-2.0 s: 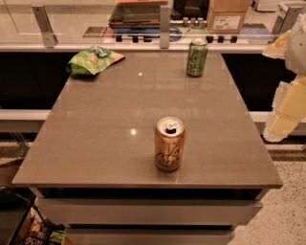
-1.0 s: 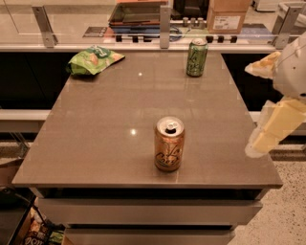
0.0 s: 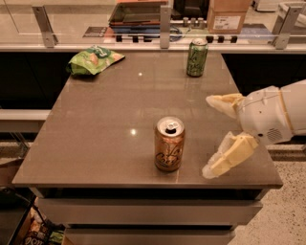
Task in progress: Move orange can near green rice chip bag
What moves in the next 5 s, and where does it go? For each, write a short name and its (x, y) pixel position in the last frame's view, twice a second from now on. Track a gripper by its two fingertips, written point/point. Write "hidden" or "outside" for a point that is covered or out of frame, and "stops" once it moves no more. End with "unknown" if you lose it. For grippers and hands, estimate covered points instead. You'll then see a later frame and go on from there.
orange can: (169, 144) (169, 144) (169, 144) (169, 144) (169, 144) (168, 146) (167, 147) (166, 146) (165, 143) (171, 114) (175, 80)
robot gripper: (207, 100)/(205, 174) (194, 106)/(196, 176) (185, 108)/(191, 177) (183, 106)/(179, 178) (178, 103)/(167, 178) (170, 112)/(162, 166) (162, 120)/(157, 153) (161, 119)/(156, 151) (159, 117)/(155, 148) (166, 89)/(160, 118) (172, 55)/(164, 79)

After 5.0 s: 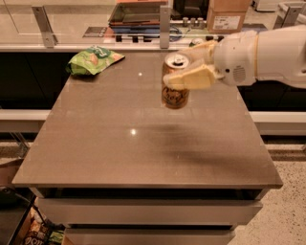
orange can: (175, 80) (175, 53) (170, 38) (162, 31) (150, 32) (141, 36) (134, 46) (128, 53) (123, 54) (117, 53) (115, 54)
robot gripper: (172, 55)/(164, 79) (174, 29)/(164, 51) (170, 14)/(159, 34) (162, 9)/(152, 27) (150, 11)/(140, 28) (139, 17)/(131, 32) (131, 29)/(124, 43) (125, 36)/(118, 49) (120, 37)/(112, 50) (114, 37)/(107, 49) (112, 38)/(105, 50)

